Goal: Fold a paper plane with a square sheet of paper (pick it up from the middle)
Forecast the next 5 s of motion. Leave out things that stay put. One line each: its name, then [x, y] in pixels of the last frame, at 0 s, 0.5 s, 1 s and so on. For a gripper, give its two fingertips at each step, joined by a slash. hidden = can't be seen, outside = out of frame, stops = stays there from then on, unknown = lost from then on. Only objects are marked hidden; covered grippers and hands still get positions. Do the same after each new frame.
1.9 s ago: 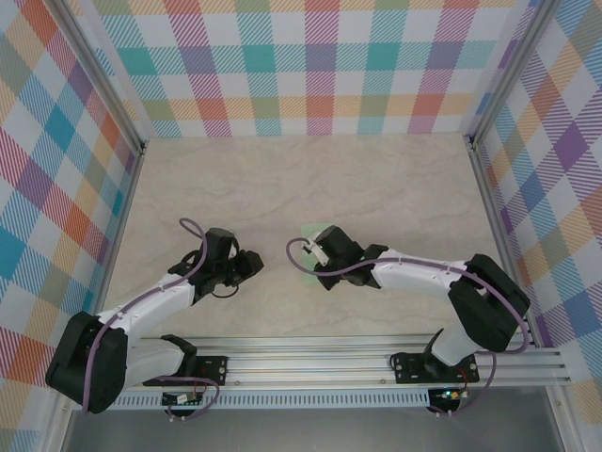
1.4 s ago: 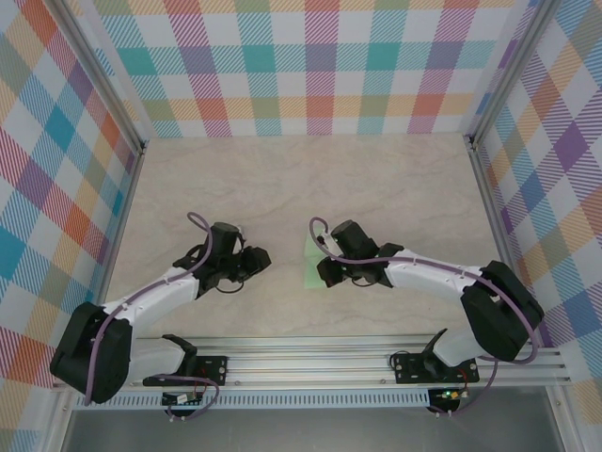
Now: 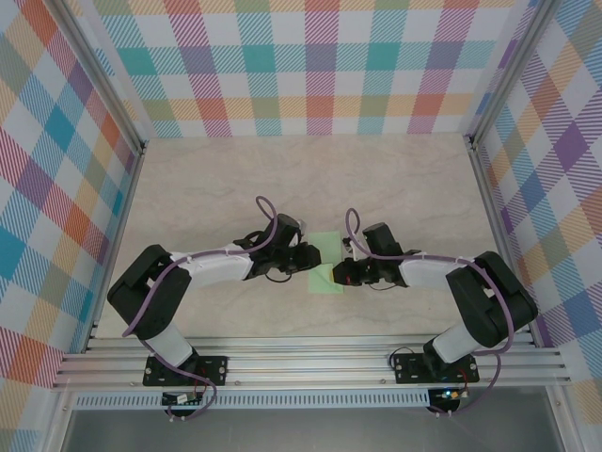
robot's left gripper: [314, 262]/[320, 261] [318, 265]/[324, 264] [320, 266]/[325, 264] [320, 264]/[326, 262] [320, 260]/[327, 258] [322, 261]/[329, 259] stops
robot's right gripper: [331, 277]/[331, 277] [333, 276]/[333, 276] [333, 277]/[336, 277] [336, 276]/[337, 276] [340, 274]/[340, 274] [339, 274]/[340, 274] [339, 274]/[339, 274] [339, 274]/[340, 274] [338, 270]/[341, 271] [336, 262]/[337, 262] [335, 261]/[335, 261]

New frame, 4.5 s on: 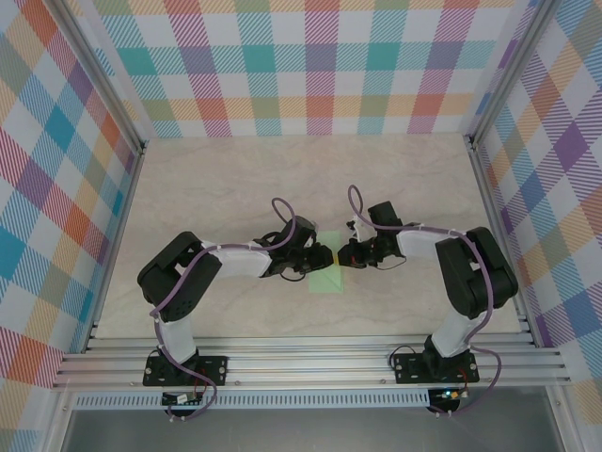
robot's right gripper: [337, 262]/[337, 263] [335, 262]/[335, 262] [337, 263]/[337, 263] [337, 263]/[337, 263] [337, 263]/[337, 263] [336, 263]/[338, 263] [338, 256]/[345, 256] [338, 269]/[345, 271] [337, 273]/[342, 275] stops

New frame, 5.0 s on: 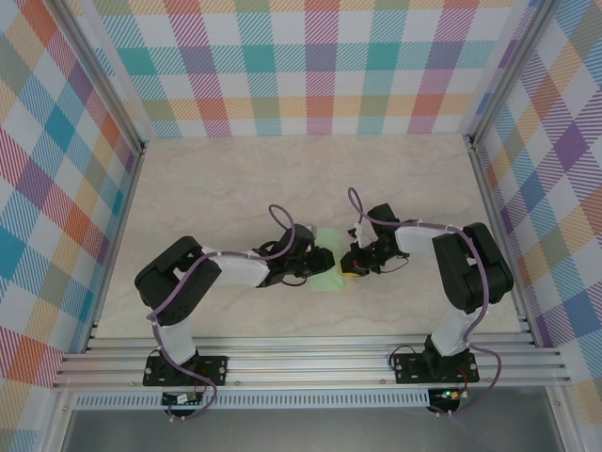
robot's right gripper: [340, 272]/[340, 272] [341, 274]/[343, 274] [343, 269]/[343, 270] [336, 281]/[336, 281] [340, 282]/[341, 282] [342, 284]/[343, 284] [347, 287]/[348, 287] [351, 289]/[352, 290] [357, 292]/[358, 293] [351, 281]/[352, 282] [347, 288]/[349, 288]

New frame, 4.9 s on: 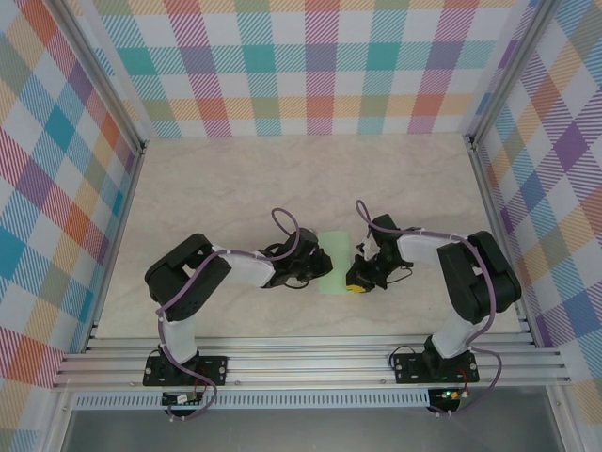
robot's left gripper: [328, 267]/[330, 266] [324, 265]/[327, 264] [310, 257]/[317, 255] [339, 270]/[344, 269] [331, 266]/[336, 264] [322, 260]/[327, 258] [318, 251]/[324, 250] [327, 265]/[331, 264] stops
robot's right gripper: [347, 288]/[348, 289] [348, 289]/[348, 289] [347, 289]/[348, 289] [347, 289]/[347, 289] [347, 289]/[347, 289] [347, 288]/[347, 288] [346, 288]/[346, 288] [346, 288]/[346, 288] [339, 273]/[340, 274] [334, 279]/[335, 279] [340, 286]/[342, 287]

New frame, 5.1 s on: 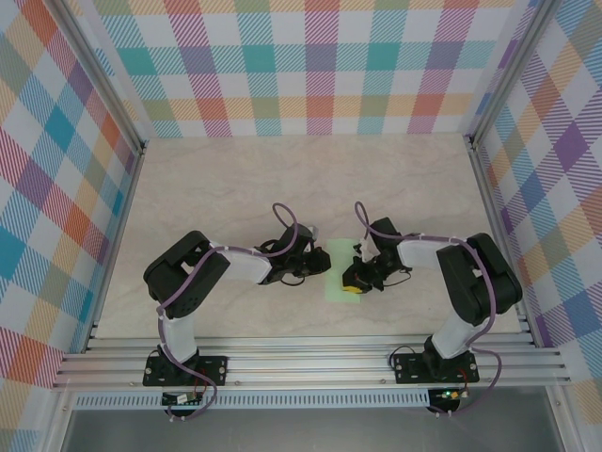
light green folded paper: [341, 269] [343, 270] [343, 270] [343, 270] [343, 270] [343, 270] [343, 270] [343, 271] [356, 260] [366, 250] [340, 265]
robot's left gripper: [326, 264]/[329, 263] [328, 265]/[332, 264] [337, 275]/[340, 275] [336, 275]/[338, 275] [336, 275]/[339, 275] [337, 275]/[340, 274] [336, 274]/[340, 274] [336, 274]/[339, 274] [324, 263]/[330, 262] [273, 253]/[280, 250] [250, 258]/[258, 254]
robot's right gripper: [342, 288]/[344, 288] [343, 289]/[343, 289] [343, 289]/[344, 289] [349, 294]/[351, 295] [362, 301]/[367, 303] [355, 286]/[364, 290] [352, 285]/[359, 289] [350, 281]/[354, 284] [357, 273]/[357, 273] [382, 265]/[382, 265] [324, 279]/[332, 277]

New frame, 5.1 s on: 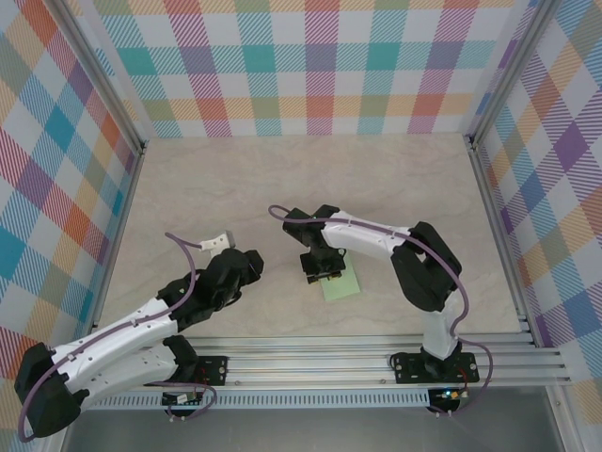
robot's left gripper: [248, 259]/[256, 255] [298, 264]/[304, 263] [322, 268]/[325, 267] [321, 270]/[323, 270] [321, 270]/[323, 270] [321, 270]/[324, 270] [320, 271]/[326, 271] [333, 284]/[352, 294] [336, 283]/[350, 294] [340, 287]/[341, 288] [336, 287]/[337, 287]
robot's right gripper: [317, 280]/[329, 277] [352, 273]/[370, 279] [345, 274]/[361, 280] [345, 274]/[361, 281] [342, 271]/[352, 276] [340, 264]/[351, 270] [344, 266]/[346, 267] [344, 267]/[344, 267] [343, 267]/[344, 267] [343, 269]/[345, 270] [347, 260]/[354, 263]

